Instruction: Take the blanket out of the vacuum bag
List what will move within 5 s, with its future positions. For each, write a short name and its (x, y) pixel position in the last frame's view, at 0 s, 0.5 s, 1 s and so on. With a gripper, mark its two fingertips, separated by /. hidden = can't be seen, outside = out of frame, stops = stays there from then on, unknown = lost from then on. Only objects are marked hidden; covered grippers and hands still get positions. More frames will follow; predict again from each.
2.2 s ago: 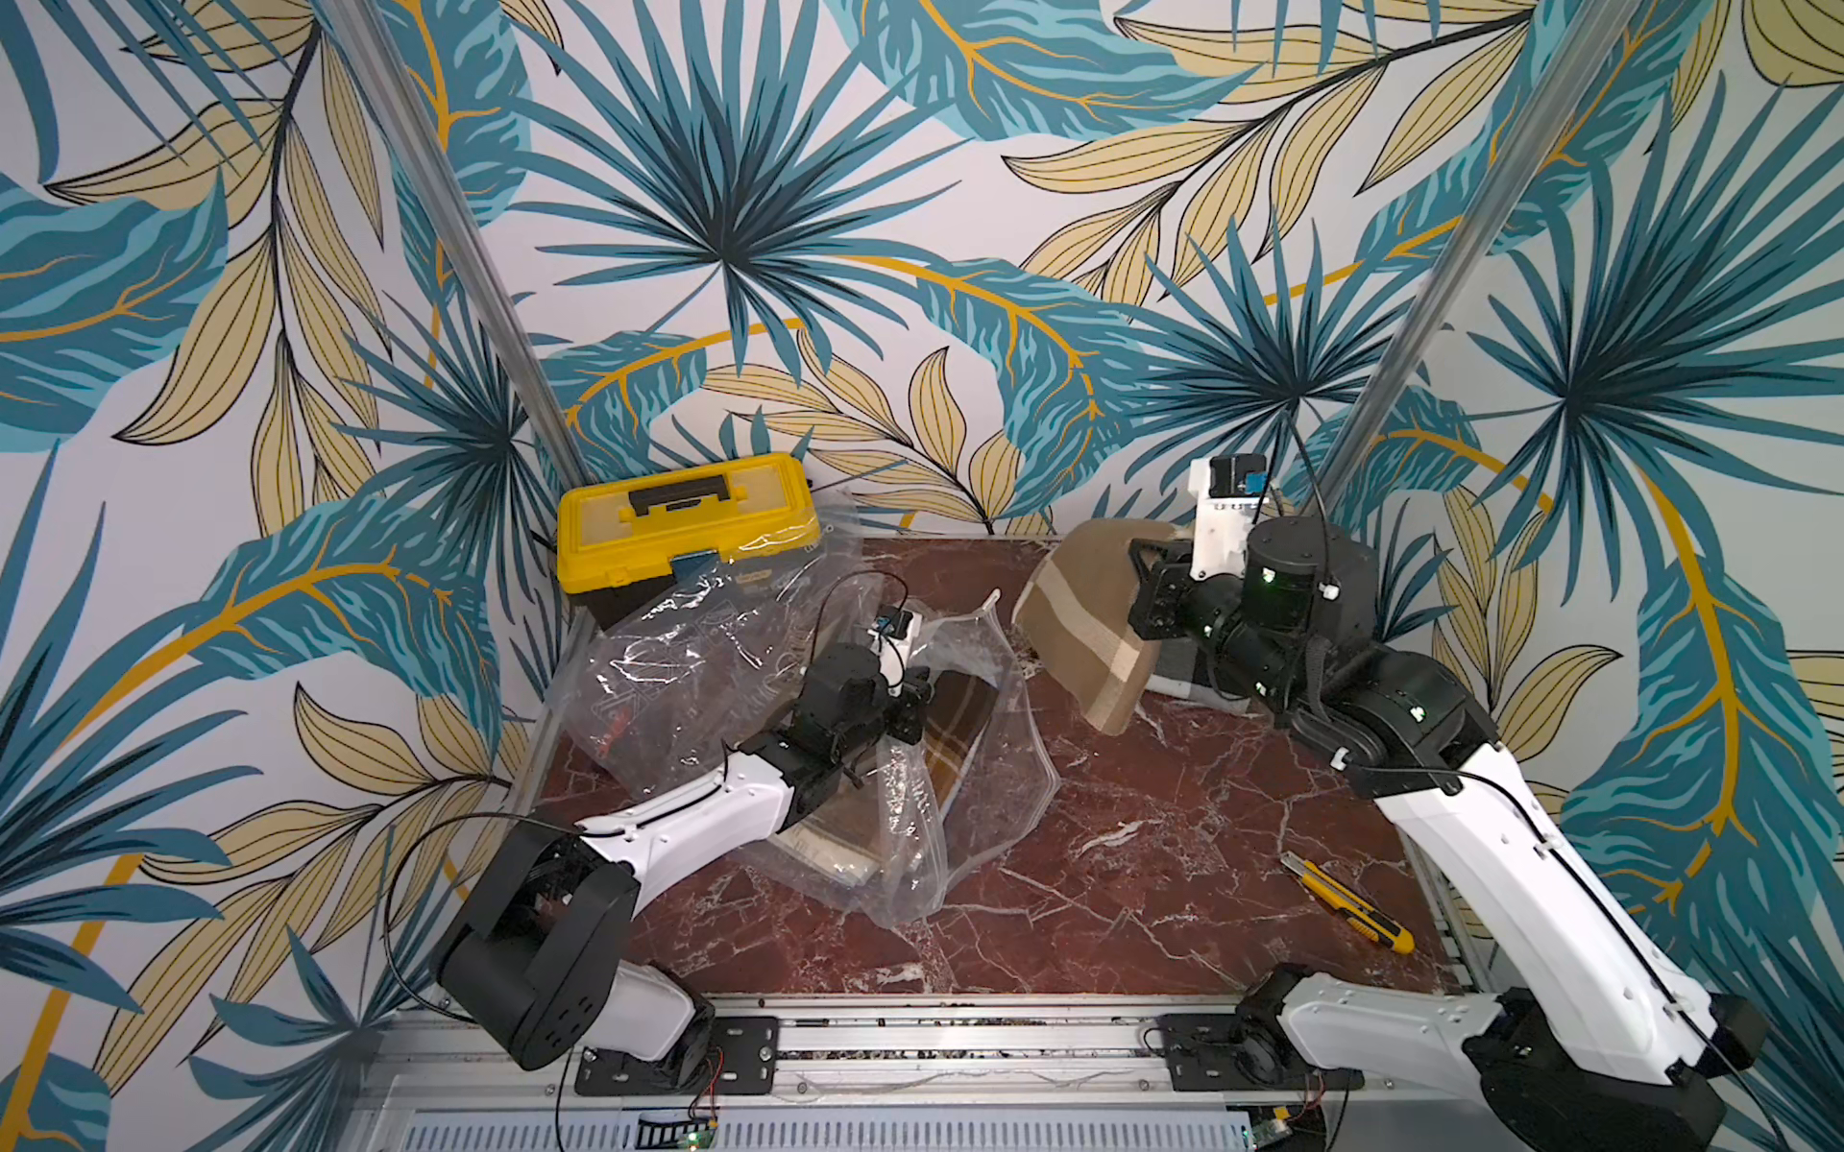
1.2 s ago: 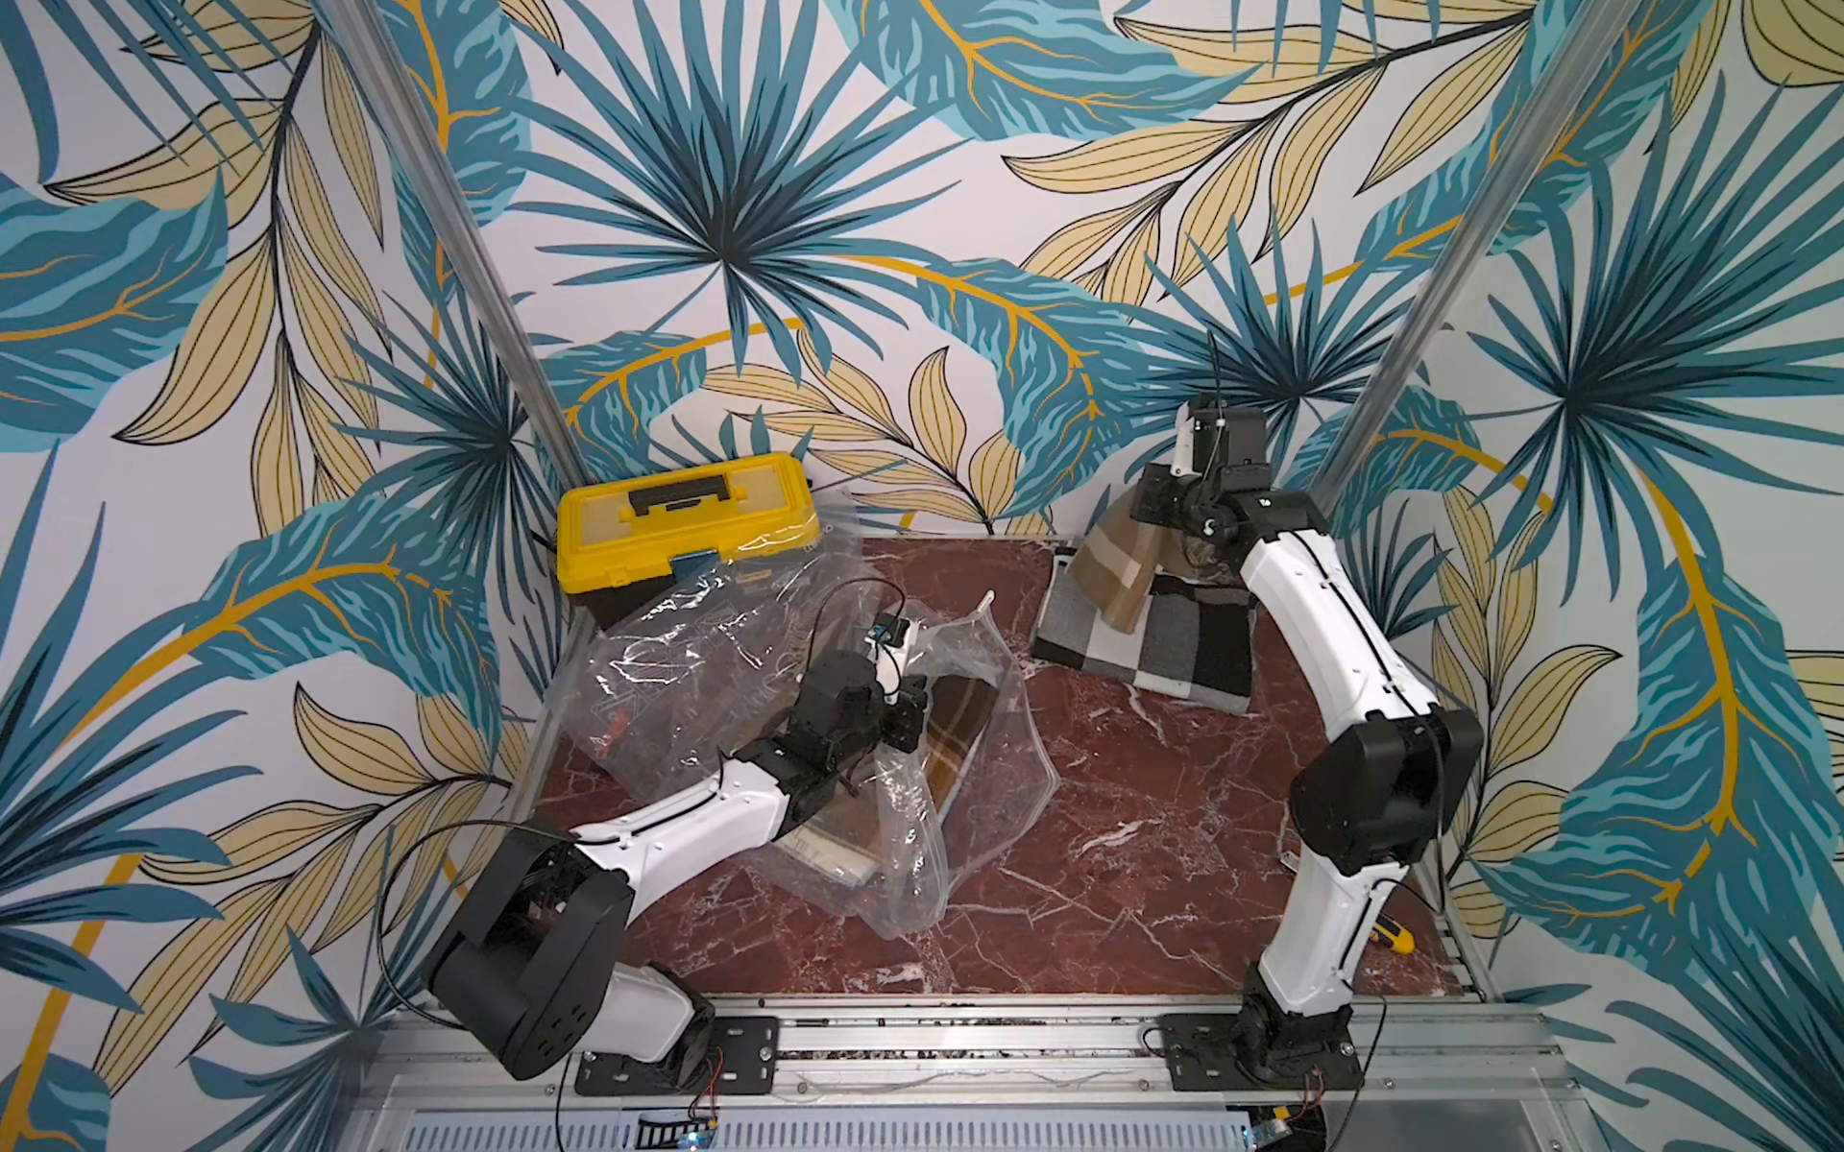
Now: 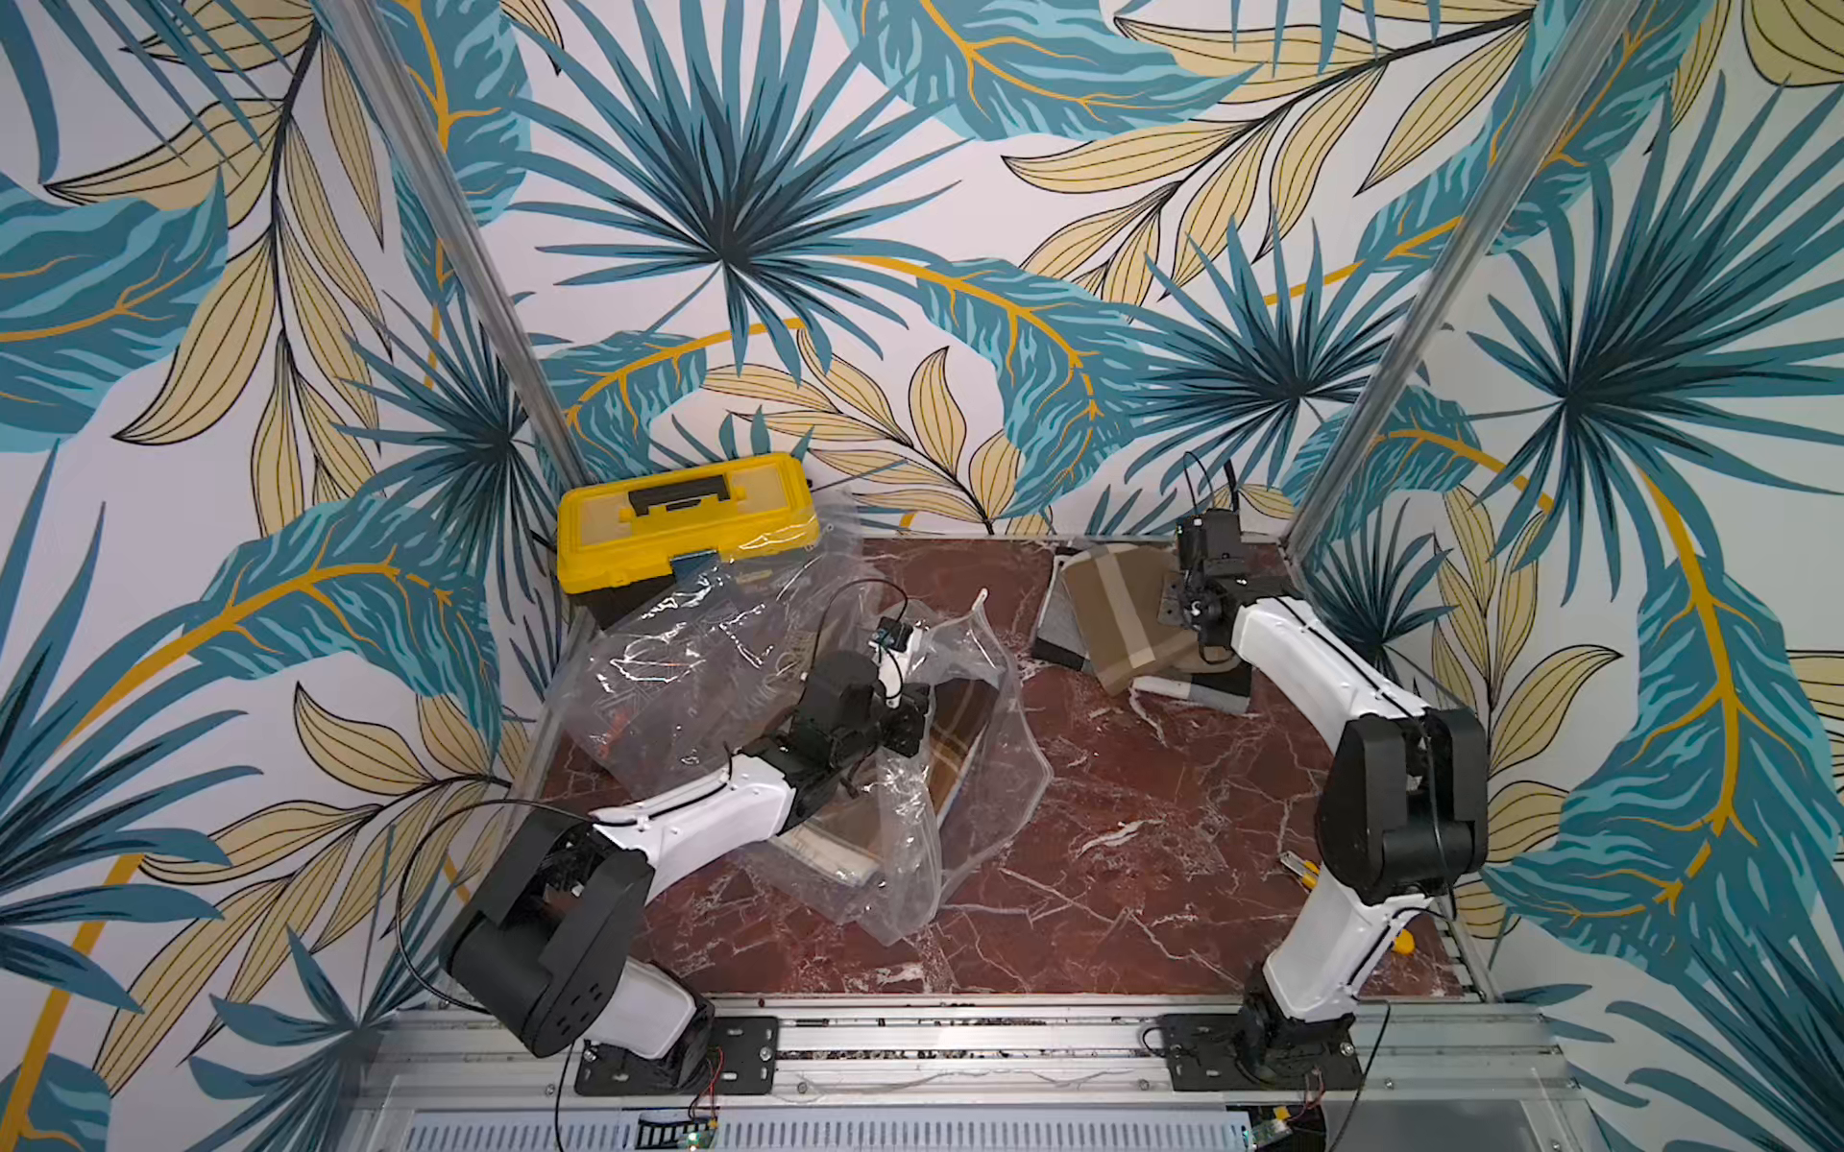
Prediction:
robot's right gripper: (1179, 601)/(1221, 606) (1080, 603)/(1121, 596) (1082, 633)/(1125, 623) (1099, 638)/(1136, 630) (1117, 636)/(1120, 636) (1092, 589)/(1094, 590) (1076, 590)/(1077, 592) (1071, 589)/(1101, 605) (1175, 586)/(1197, 617) (1188, 603)/(1197, 638) (1184, 642)/(1196, 677)

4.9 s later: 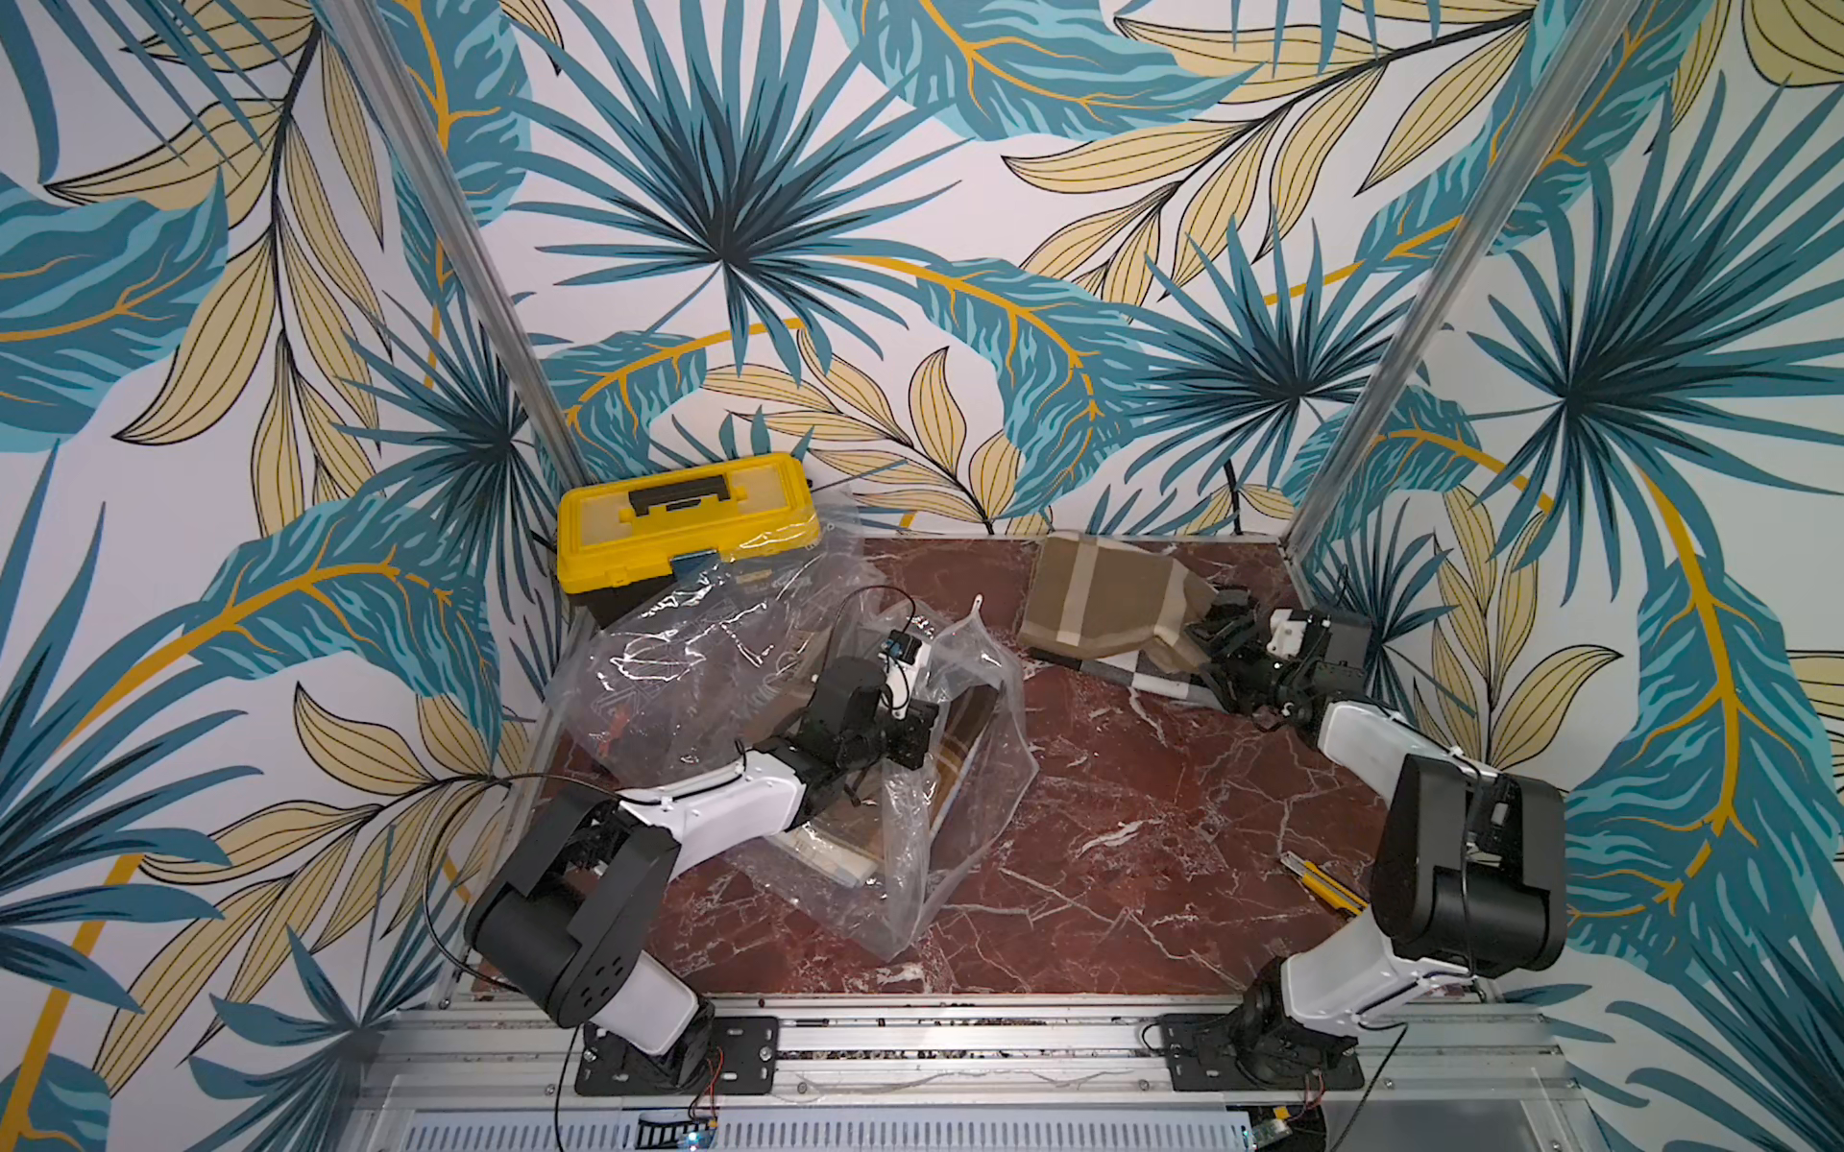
tan striped blanket: (1115, 605) (1112, 605) (1115, 604) (1125, 600) (1120, 604) (1131, 607) (1147, 620) (1167, 634) stops
black and grey checked blanket: (1147, 631) (1147, 631) (1148, 631) (1153, 634) (1155, 634) (1157, 635) (1164, 643) (1176, 657) stops
robot's right gripper: (1189, 629)/(1201, 664) (1183, 643)/(1191, 678) (1190, 630)/(1192, 637) (1220, 595)/(1222, 596) (1196, 618)/(1198, 619) (1222, 565)/(1225, 565) (1243, 683)/(1245, 683) (1238, 648)/(1305, 658) (1090, 685)/(1145, 680) (1104, 667)/(1108, 666) (1081, 646)/(1082, 646)

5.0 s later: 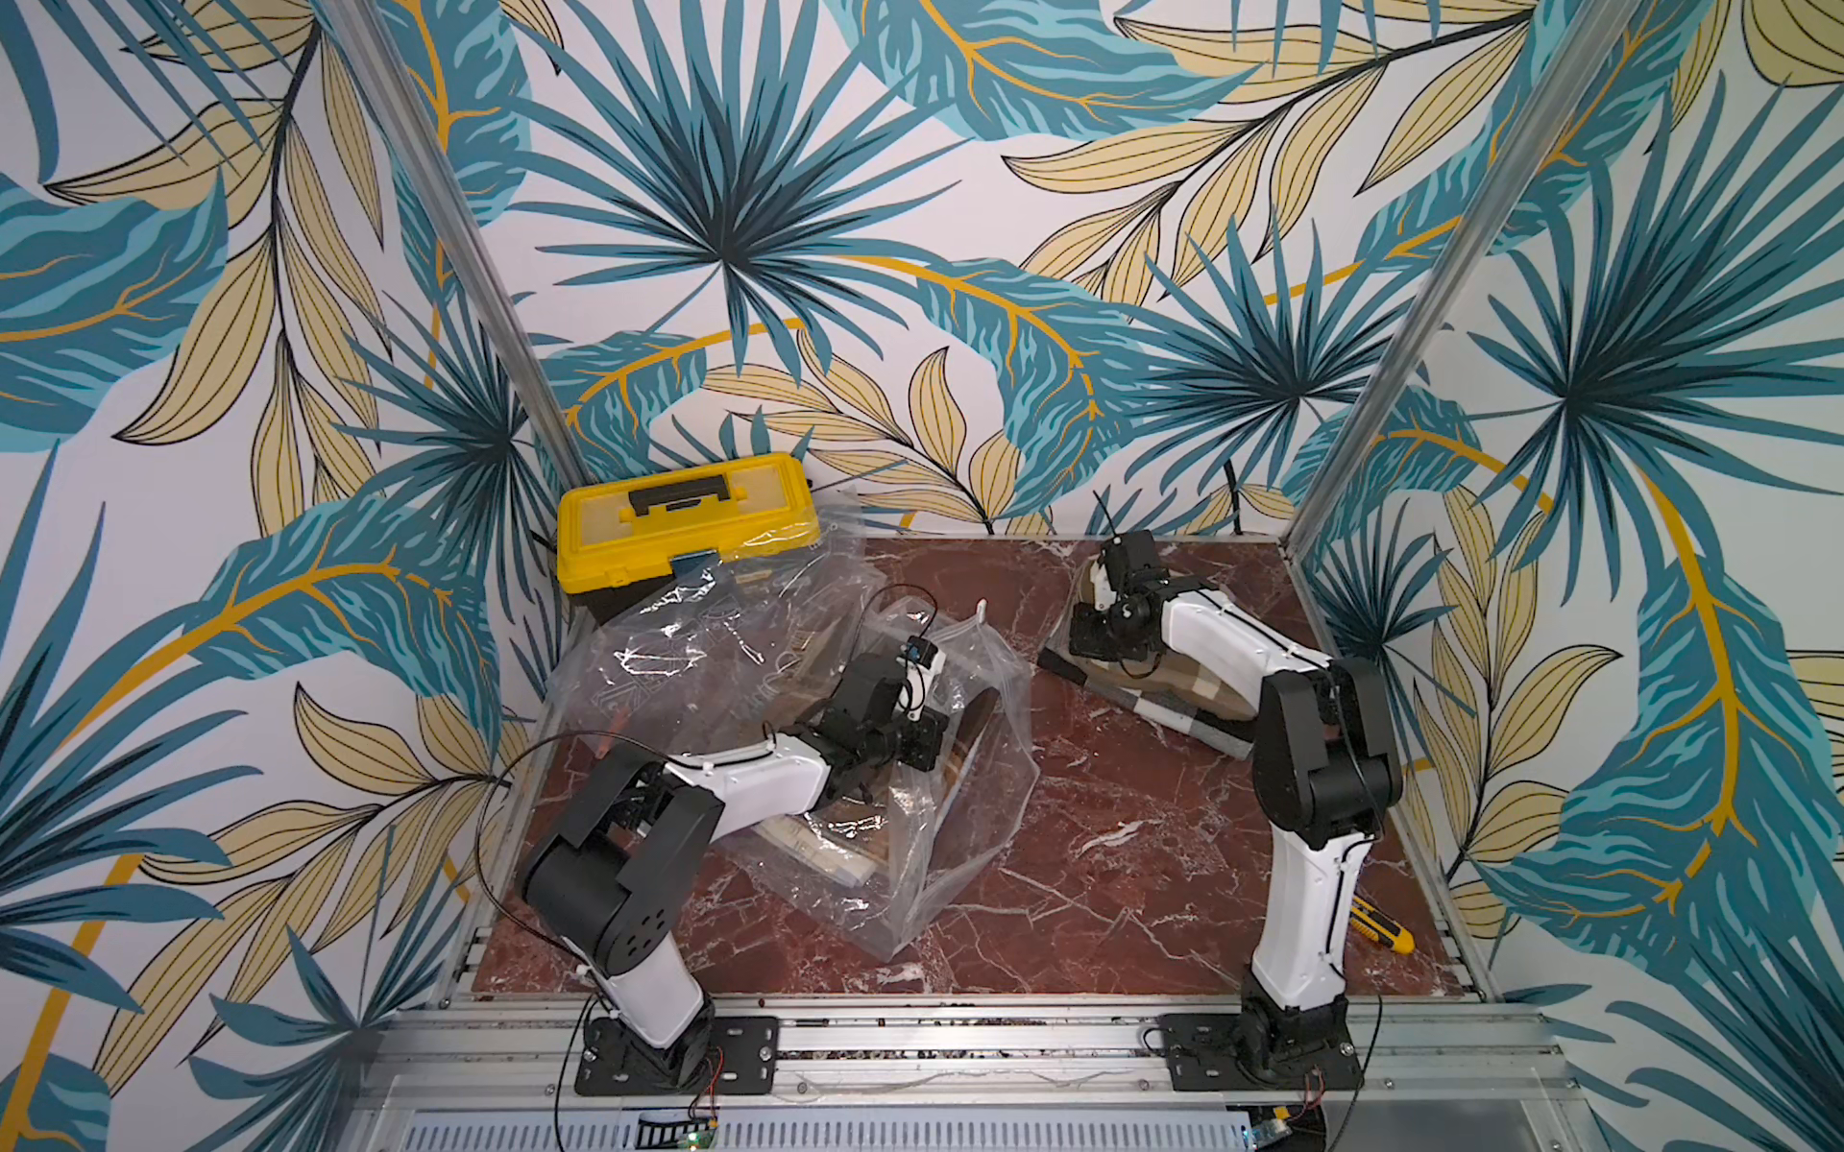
robot's left gripper: (949, 724)/(949, 724) (950, 724)/(950, 724) (949, 723)/(949, 723) (949, 723)/(949, 723) (954, 727)/(954, 727) (957, 723)/(957, 723) (958, 723)/(958, 723) (958, 725)/(958, 725) (961, 711)/(961, 711) (949, 657)/(949, 657) (941, 671)/(941, 671)
robot's right gripper: (1080, 645)/(1081, 645) (1096, 611)/(1146, 618) (1196, 593)/(1230, 617) (1253, 597)/(1275, 622) (1239, 616)/(1259, 640) (1242, 638)/(1242, 638) (1268, 607)/(1268, 607) (1281, 624)/(1293, 633) (1193, 585)/(1246, 611) (1102, 645)/(1153, 670) (1110, 613)/(1168, 634)

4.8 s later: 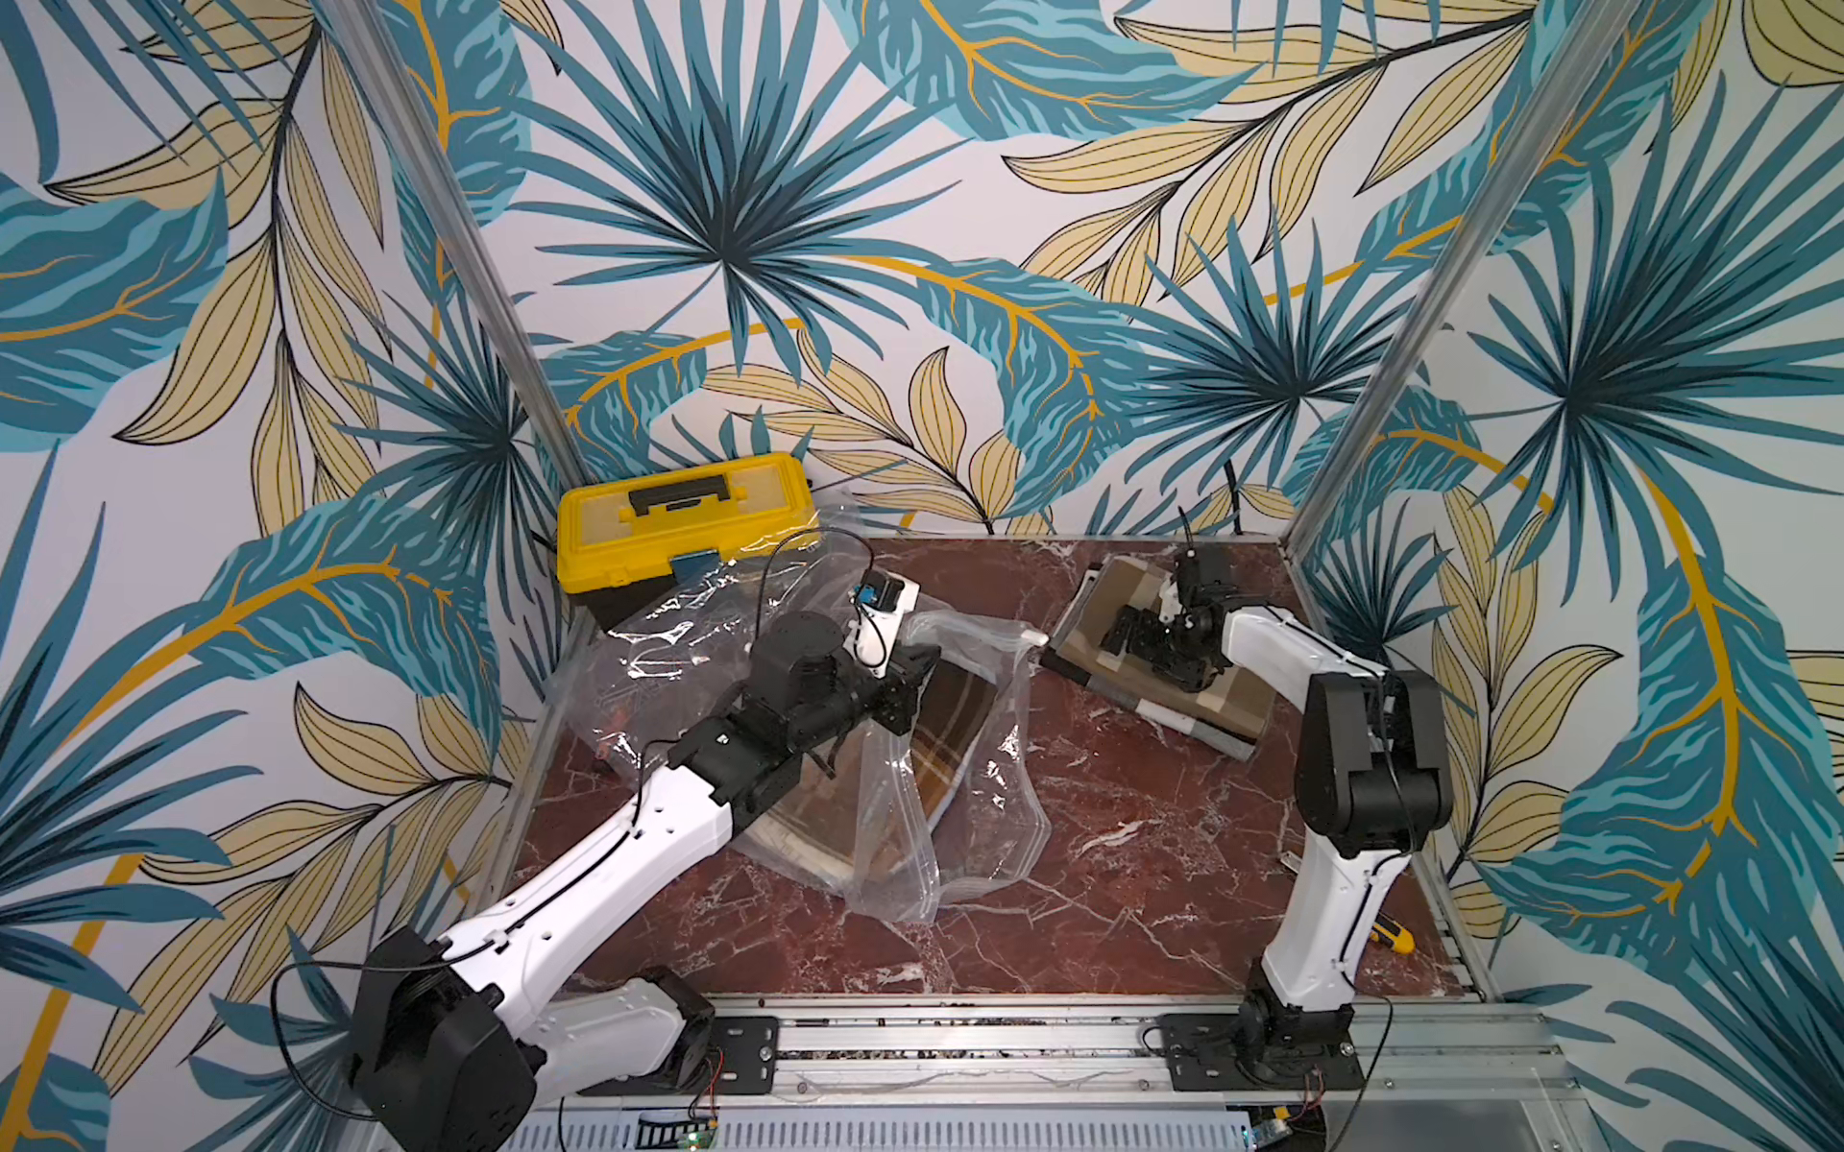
robot's right gripper: (1105, 644)/(1158, 669) (1059, 608)/(1117, 621) (947, 739)/(1004, 741) (906, 772)/(962, 779) (907, 750)/(958, 758) (911, 753)/(924, 755) (913, 731)/(913, 731) (961, 751)/(961, 751) (970, 784)/(998, 787) (946, 779)/(983, 782) (948, 766)/(949, 766)

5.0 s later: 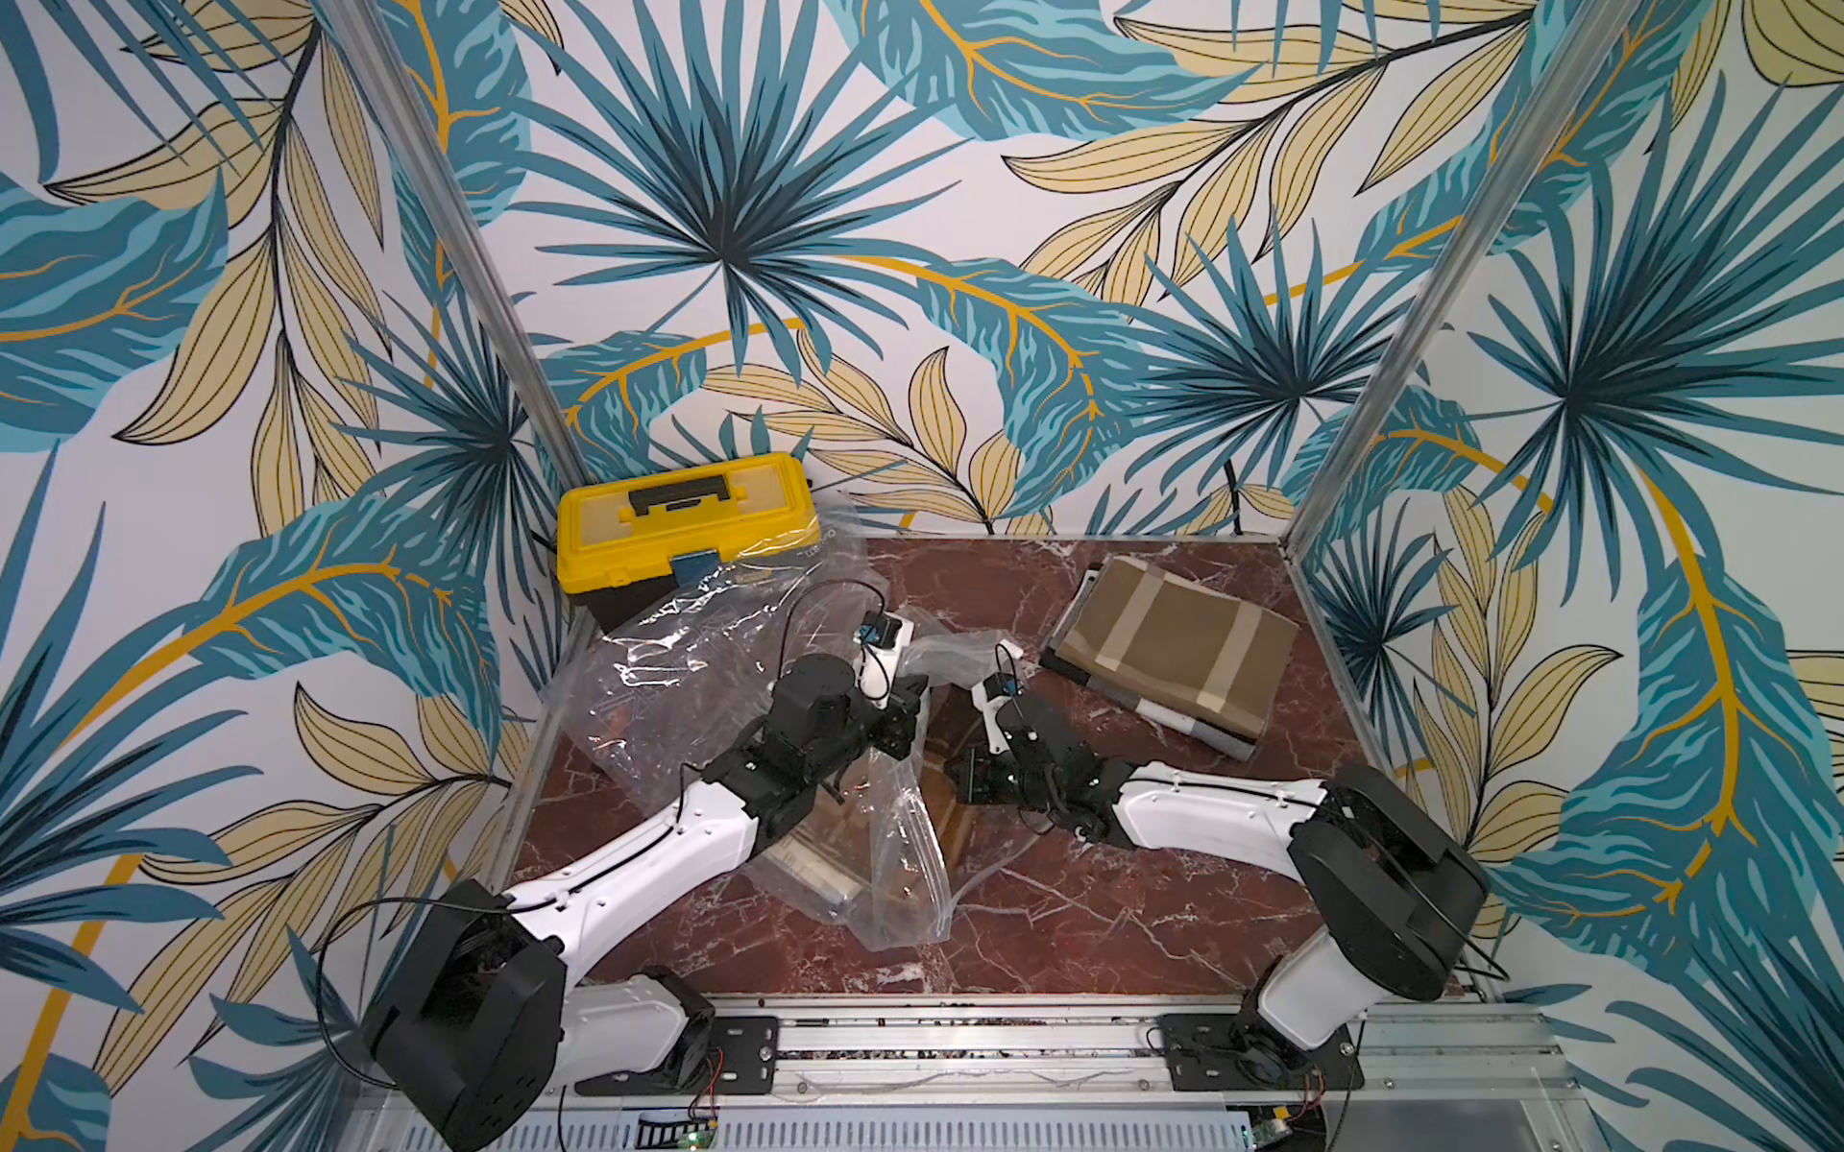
brown and orange plaid blanket: (905, 775) (939, 769) (1016, 712) (1112, 614) (1145, 561) (1149, 529) (1152, 516) (1147, 588) (1157, 614) (1163, 629) (1167, 639)
robot's left gripper: (925, 680)/(925, 680) (902, 674)/(902, 674) (897, 679)/(897, 679) (896, 682)/(896, 682) (892, 687)/(892, 687) (886, 692)/(886, 692) (880, 695)/(880, 695) (877, 697)/(877, 697) (886, 704)/(886, 704) stops
robot's right gripper: (947, 767)/(948, 767) (958, 718)/(959, 718) (1051, 609)/(1051, 609) (1154, 518)/(1154, 518) (1196, 477)/(1196, 477) (1196, 447)/(1197, 447) (1204, 433)/(1204, 434) (1191, 520)/(1191, 520) (1222, 609)/(1222, 609) (1167, 602)/(1229, 609) (1097, 640)/(1153, 631)

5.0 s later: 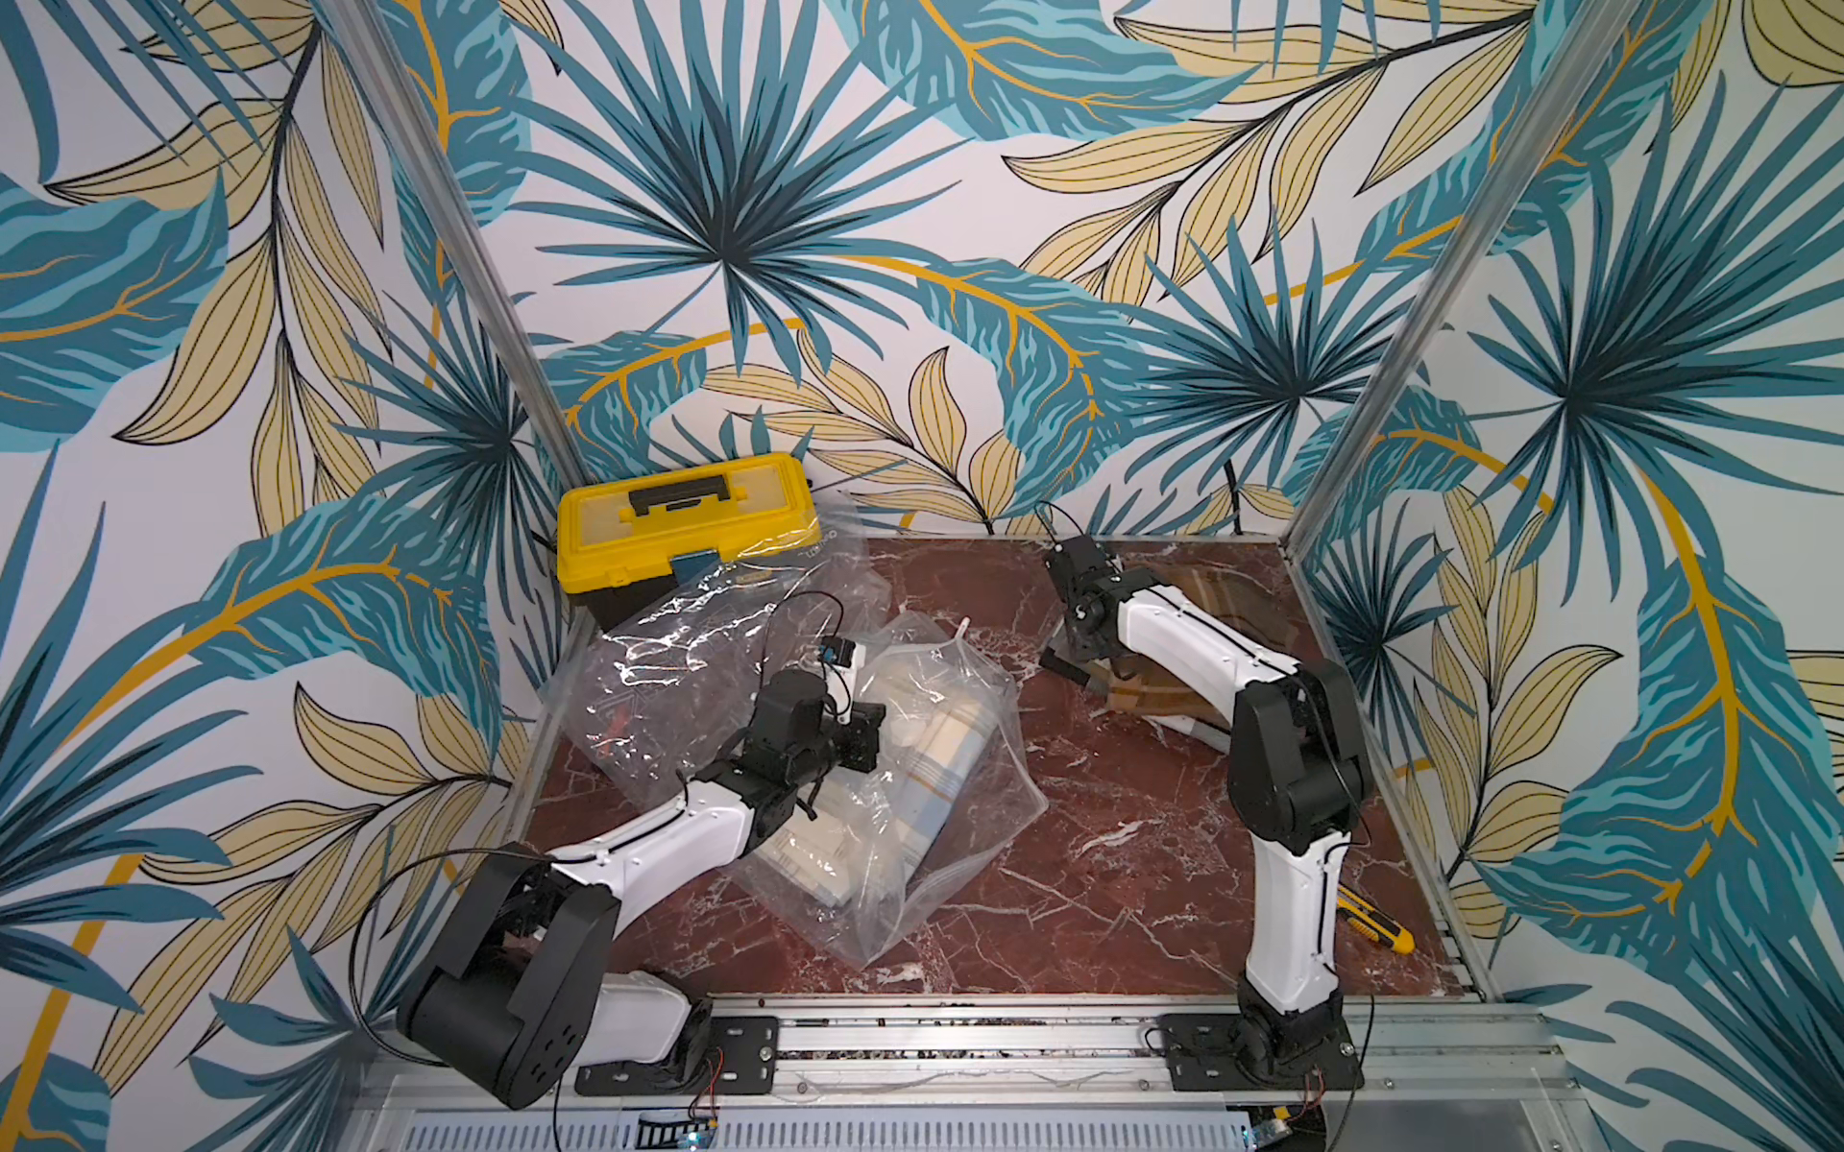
robot's right gripper: (1099, 642)/(1156, 632) (1111, 633)/(1165, 631) (1109, 643)/(1155, 641) (1124, 643)/(1149, 643) (1136, 639)/(1137, 639) (1136, 605)/(1137, 605) (1117, 596)/(1118, 597) (1104, 596)/(1152, 612) (1218, 588)/(1268, 615) (1233, 597)/(1279, 623) (1240, 609)/(1283, 636)

